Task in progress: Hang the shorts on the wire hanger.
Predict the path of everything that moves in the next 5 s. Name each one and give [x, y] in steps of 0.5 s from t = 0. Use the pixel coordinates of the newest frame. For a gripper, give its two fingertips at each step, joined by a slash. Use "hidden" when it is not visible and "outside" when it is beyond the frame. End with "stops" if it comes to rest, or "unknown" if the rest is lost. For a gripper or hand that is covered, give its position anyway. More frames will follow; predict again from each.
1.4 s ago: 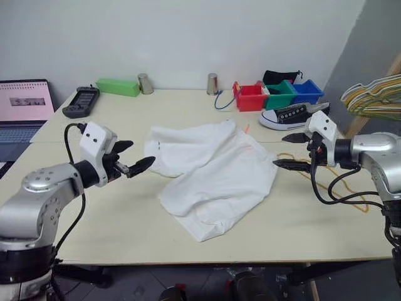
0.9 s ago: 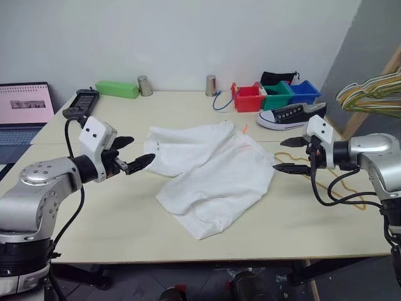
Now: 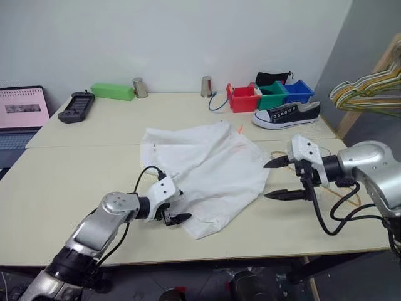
white shorts: [207, 173] [193, 166] [178, 159] [170, 155] [178, 154] [186, 153] [191, 152] [192, 153] [195, 157] [195, 161] [191, 161]
yellow wire hanger: [317, 172] [310, 169] [304, 165] [300, 163] [310, 169] [320, 174] [326, 177] [327, 177] [328, 179] [327, 177] [323, 176]
left gripper: [192, 215]/[183, 193] [175, 184]/[168, 167] [158, 154]/[152, 142] [149, 143]/[144, 129] [157, 166]/[147, 149] [164, 190]/[151, 169] [170, 204]/[154, 182] [165, 202]/[149, 180] [161, 179]/[146, 158] [157, 166]/[145, 149] [157, 157]/[152, 149]
right gripper: [264, 195]/[263, 167] [262, 192]/[263, 164] [259, 189]/[262, 161] [256, 187]/[260, 160] [246, 186]/[248, 162] [236, 185]/[237, 164] [232, 184]/[233, 168] [236, 181]/[236, 174] [238, 189]/[238, 185] [238, 195]/[238, 191] [237, 194]/[237, 191]

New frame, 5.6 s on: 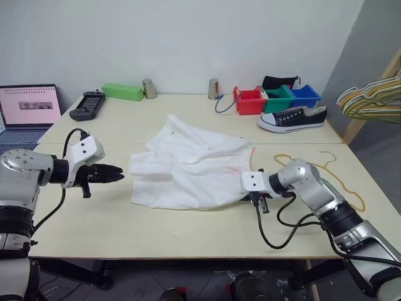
white shorts: [190, 167] [187, 170] [187, 170] [188, 170] [191, 168] [191, 168] [191, 184] [189, 118] [179, 16] [177, 134] [185, 160]
yellow wire hanger: [321, 175] [316, 172] [315, 172] [310, 169] [305, 166] [305, 166] [313, 171] [318, 171] [315, 168] [318, 170] [320, 172]
left gripper: [125, 177]/[123, 171] [120, 186]/[112, 174] [159, 203]/[148, 187] [164, 211]/[159, 191] [161, 203]/[160, 187] [158, 200]/[157, 197] [147, 235]/[145, 231] [140, 146]/[138, 143] [135, 22]/[133, 19] [122, 145]/[122, 142] [128, 196]/[128, 193]
right gripper: [241, 200]/[241, 196] [242, 200]/[243, 196] [241, 199]/[241, 195] [239, 198]/[240, 194] [238, 197]/[239, 194] [236, 197]/[237, 194] [249, 213]/[249, 209] [247, 152]/[248, 148] [228, 39]/[229, 35] [214, 154]/[215, 152] [225, 192]/[226, 190]

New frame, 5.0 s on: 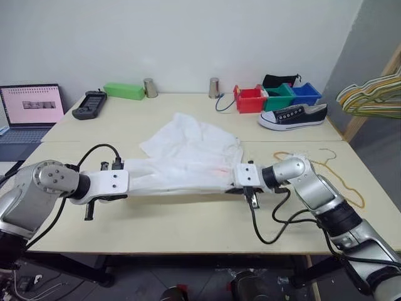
white shorts: [185, 160] [188, 177] [192, 184] [191, 189] [187, 193] [169, 201] [158, 206] stops
yellow wire hanger: [320, 172] [320, 172] [321, 173] [321, 174] [320, 173] [294, 161] [283, 158] stops
left gripper: [128, 196]/[128, 193] [132, 223]/[132, 220] [135, 227]/[135, 224] [143, 232]/[143, 212] [197, 201]/[199, 164] [251, 164]/[238, 137] [256, 174]/[242, 147] [254, 174]/[240, 148] [253, 174]/[239, 147] [239, 162]/[225, 138] [241, 162]/[227, 137]
right gripper: [225, 192]/[226, 190] [231, 219]/[232, 216] [235, 236]/[236, 233] [239, 239]/[235, 222] [249, 196]/[249, 171] [300, 156]/[308, 139] [309, 172]/[326, 161] [311, 172]/[315, 169] [313, 171]/[316, 168] [315, 165]/[318, 162] [311, 172]/[328, 164]

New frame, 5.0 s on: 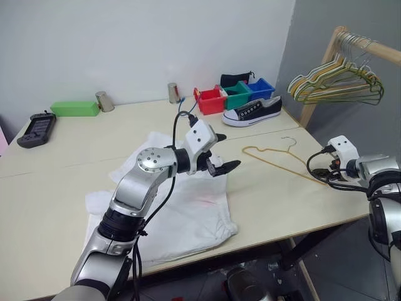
white shorts: [160, 204] [162, 204] [163, 204] [159, 205] [164, 203] [169, 201] stops
yellow wire hanger: [285, 159] [286, 159] [288, 161] [272, 147] [237, 119] [201, 112] [189, 116] [187, 120] [191, 125] [197, 134] [204, 144]
left gripper: [241, 162]/[227, 137] [241, 165]/[227, 140] [241, 165]/[227, 140] [217, 147]/[201, 125] [179, 127]/[164, 107] [169, 139]/[160, 119] [172, 154]/[168, 137] [173, 152]/[171, 144] [174, 150]/[173, 146] [176, 148]/[176, 144] [179, 145]/[178, 142]
right gripper: [311, 172]/[328, 164] [308, 175]/[315, 172] [315, 174]/[317, 172] [305, 153]/[307, 150] [276, 116]/[278, 113] [248, 100]/[250, 97] [238, 100]/[240, 97] [233, 102]/[235, 99] [235, 109]/[236, 104] [239, 129]/[240, 121] [242, 149]/[244, 137]

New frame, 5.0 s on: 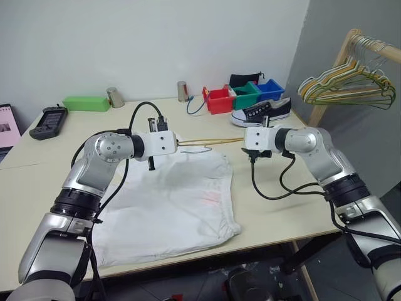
white shorts: [167, 201] [172, 199] [172, 199] [174, 199] [175, 198] [174, 199] [172, 199] [173, 197] stops
yellow wire hanger: [204, 144] [204, 147] [206, 147] [249, 165] [284, 186] [295, 207] [279, 205] [272, 200] [264, 195] [257, 193] [250, 197]
left gripper: [179, 145]/[178, 142] [179, 149]/[179, 145] [183, 147]/[182, 142] [195, 166]/[185, 148] [205, 198]/[191, 175] [209, 211]/[194, 188] [206, 207]/[191, 184] [205, 206]/[190, 183] [203, 205]/[189, 181] stops
right gripper: [242, 149]/[244, 137] [243, 150]/[242, 132] [242, 144]/[243, 140] [276, 196]/[277, 193] [299, 234]/[301, 231] [313, 260]/[315, 257] [296, 261]/[298, 258] [286, 254]/[287, 251] [275, 247]/[277, 244] [272, 244]/[274, 241] [279, 245]/[281, 241]

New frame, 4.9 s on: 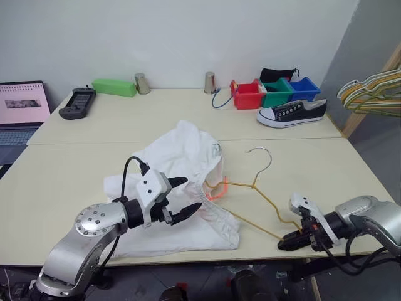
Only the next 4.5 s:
white shorts: [172, 196] [177, 194] [179, 194] [177, 193] [178, 193] [180, 190] [184, 176] [178, 175] [169, 178] [166, 180]
yellow wire hanger: [248, 198] [256, 191] [278, 191] [260, 187] [257, 185] [256, 172] [241, 129] [221, 121] [204, 124] [200, 123]
left gripper: [202, 203]/[188, 179] [204, 204]/[190, 181] [204, 204]/[190, 180] [205, 205]/[191, 180] [203, 203]/[190, 179] [203, 201]/[189, 177] [189, 151]/[176, 124] [183, 135]/[176, 107] [179, 132]/[179, 103] [176, 128]/[175, 112]
right gripper: [278, 247]/[279, 243] [284, 236]/[286, 233] [307, 244]/[308, 240] [275, 237]/[277, 234] [263, 228]/[264, 226] [252, 210]/[254, 208] [247, 173]/[248, 170] [242, 156]/[243, 153] [239, 147]/[240, 144] [238, 141]/[239, 137]

